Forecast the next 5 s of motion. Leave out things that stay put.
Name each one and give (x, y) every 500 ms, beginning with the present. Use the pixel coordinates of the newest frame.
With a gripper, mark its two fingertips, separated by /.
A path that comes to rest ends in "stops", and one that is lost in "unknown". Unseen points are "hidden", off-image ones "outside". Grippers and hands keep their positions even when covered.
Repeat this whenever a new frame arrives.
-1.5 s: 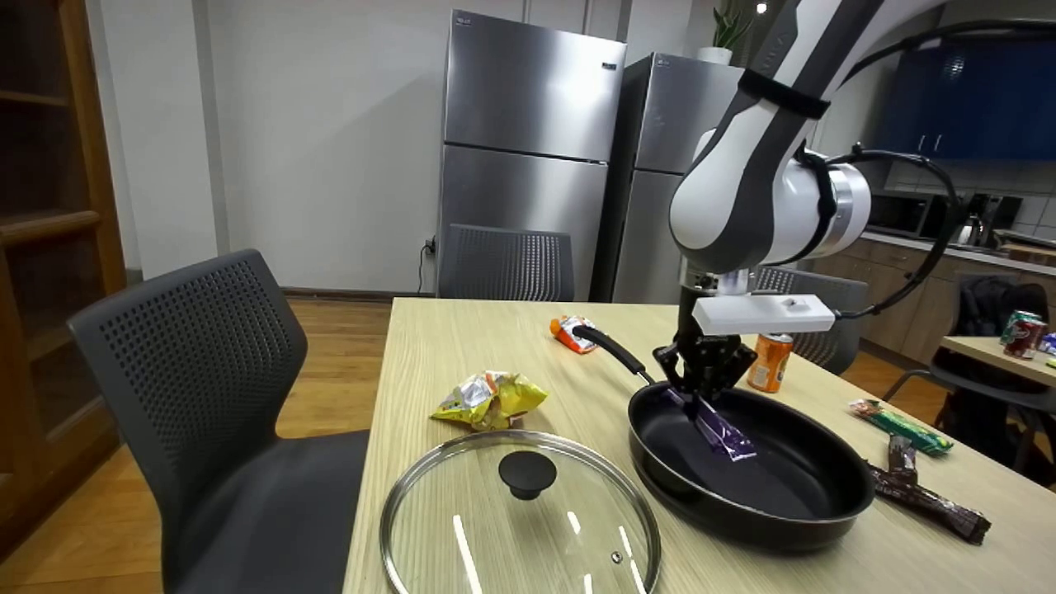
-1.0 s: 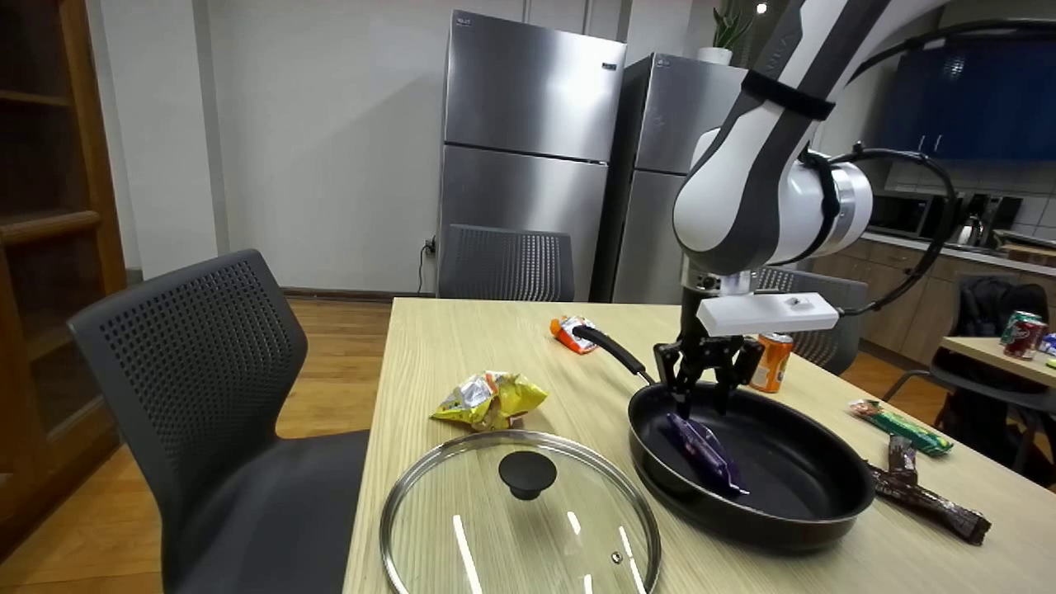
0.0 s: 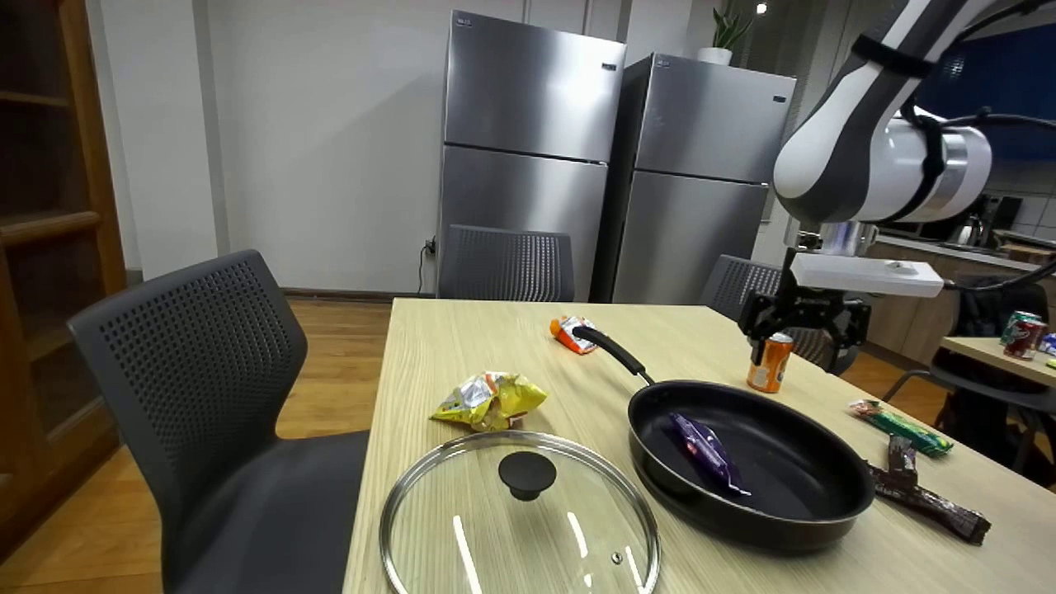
gripper: (821, 368)/(758, 364) (882, 370)/(813, 359) (936, 371)/(863, 358) (970, 385)/(895, 374) (980, 395)/(905, 386) (979, 399)/(904, 390) (971, 407)/(898, 398) (958, 407)/(891, 402) (951, 414)/(888, 413) (944, 422)/(883, 423) (931, 424)/(884, 425)

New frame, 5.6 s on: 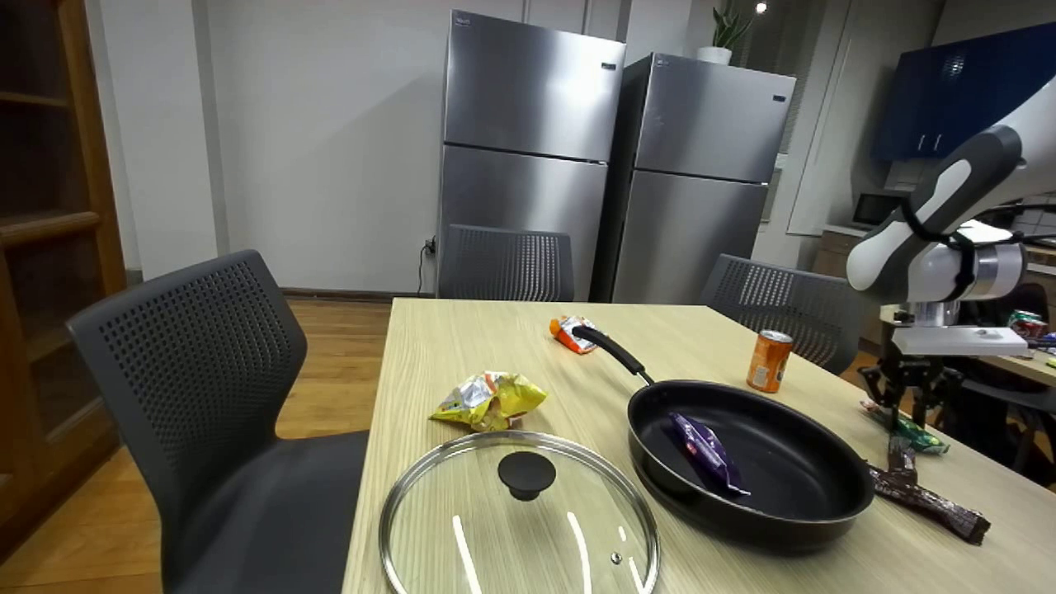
green snack bar: (903, 427) (901, 423) (881, 403) (873, 401) (865, 399) (856, 395) (844, 383) (824, 377) (796, 380) (771, 395) (744, 434)
gripper: (916, 428)/(894, 428) (914, 423)/(893, 423) (895, 405)/(874, 406) (868, 394)/(848, 396) (869, 396)/(848, 398) (869, 398)/(847, 400) (857, 380)/(836, 384) (835, 373)/(816, 379) (805, 374)/(787, 383) (772, 388)/(756, 398) (768, 394)/(746, 411)

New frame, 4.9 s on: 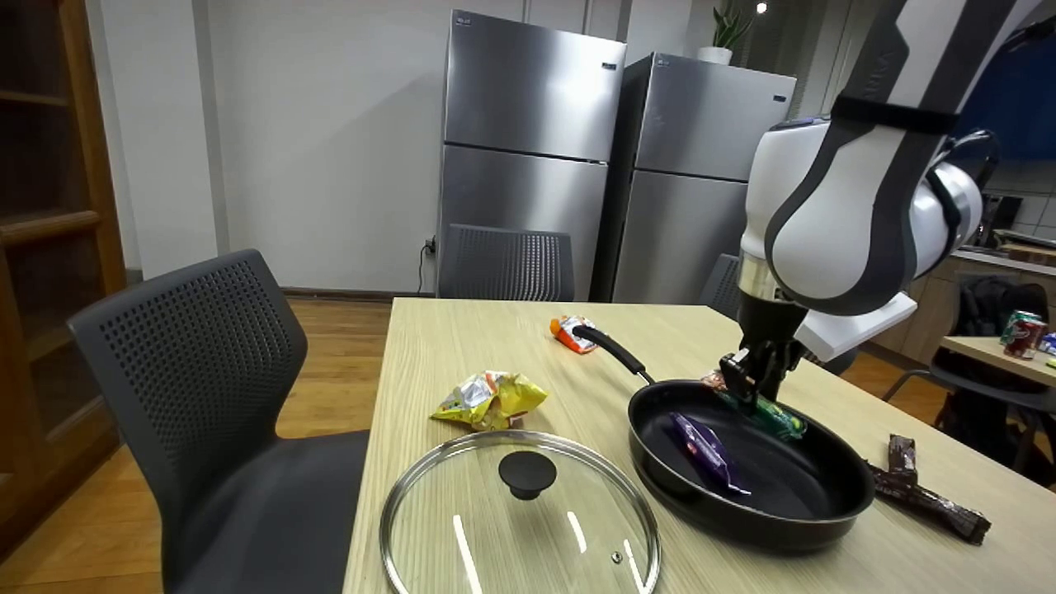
green snack bar: (754, 406) (739, 447) stops
brown chocolate bar: (901, 460) (901, 460) (901, 460) (901, 460) (901, 460) (901, 460) (901, 460) (901, 460) (900, 459) (894, 453) (874, 431)
gripper: (764, 397)/(747, 409) (800, 380)/(760, 405) (860, 371)/(811, 388) (897, 376)/(837, 379) (919, 393)/(852, 387) (928, 428)/(856, 414) (934, 449)/(860, 429) (929, 461)/(862, 442) (903, 459)/(880, 452) (896, 453)/(885, 449) (886, 429)/(876, 426)

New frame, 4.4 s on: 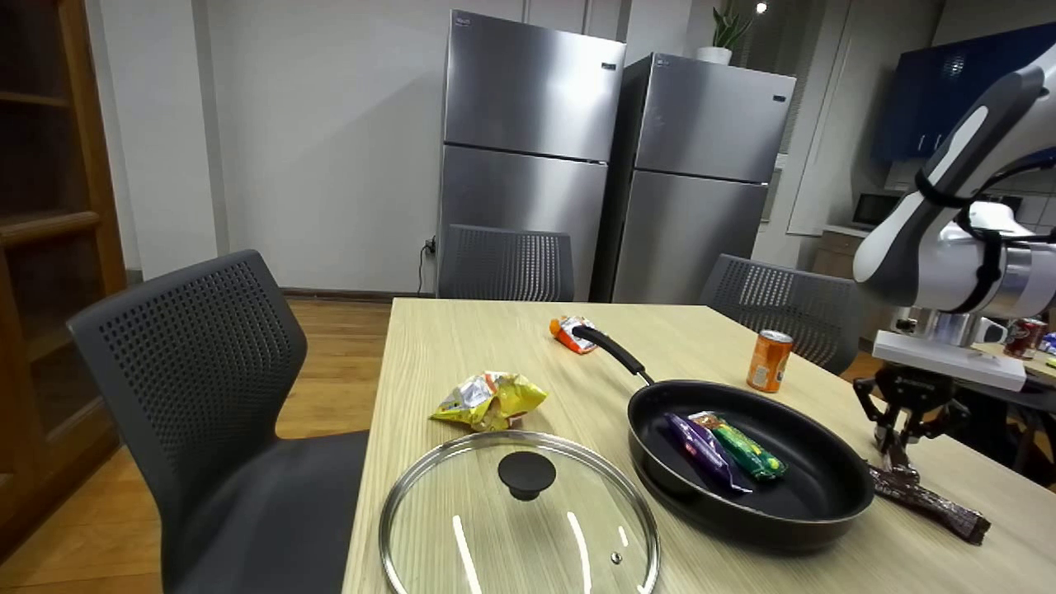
brown chocolate bar: (898, 457) (878, 435) (859, 413) (839, 395) (822, 391) (812, 399) (800, 419) (791, 448) (787, 462) stops
gripper: (896, 454)/(886, 451) (888, 434)/(878, 432) (867, 411)/(857, 409) (839, 394)/(830, 392) (820, 385)/(810, 383) (806, 391)/(797, 390) (785, 406)/(776, 407) (788, 416)/(770, 419) (824, 401)/(771, 410) (872, 400)/(812, 409) (922, 406)/(864, 419)

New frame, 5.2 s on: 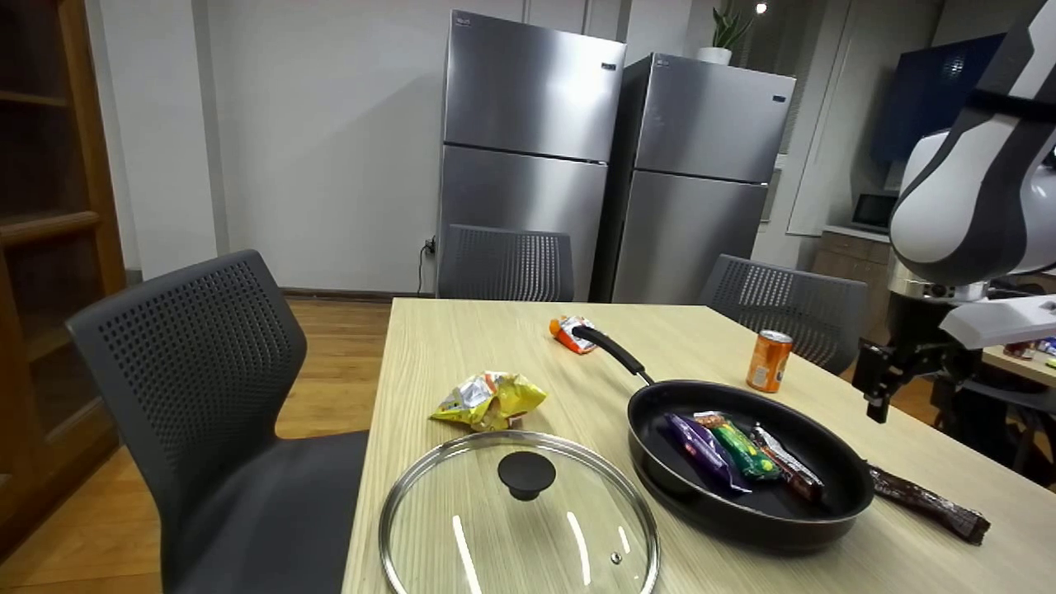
long dark brown snack bar: (922, 502) (922, 502) (922, 502) (922, 502) (922, 502) (920, 496) (918, 486) (922, 458) (873, 419) (808, 404) (745, 402)
gripper: (934, 406)/(879, 420) (933, 411)/(878, 425) (937, 435)/(889, 452) (945, 464)/(911, 490) (930, 479)/(901, 508) (914, 495)/(902, 508) (910, 490)/(906, 495) (917, 459)/(913, 463) (868, 418)/(864, 423) (800, 405)/(795, 409) (738, 405)/(733, 409)

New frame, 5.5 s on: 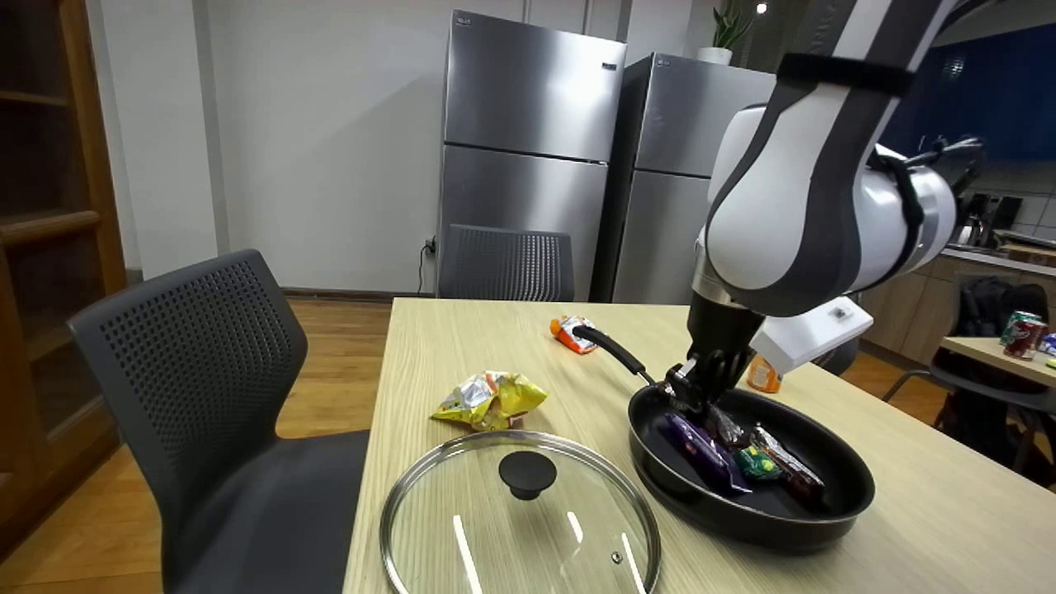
long dark brown snack bar: (706, 412) (698, 429) (690, 446) (685, 457) stops
gripper: (699, 417)/(694, 421) (690, 437)/(684, 441) (700, 436)/(674, 455) (702, 424)/(663, 456) (690, 410)/(651, 443) (661, 403)/(622, 439) (609, 420)/(568, 465) (576, 436)/(534, 490) (561, 436)/(520, 490) (548, 446)/(508, 499) (535, 458)/(503, 499)

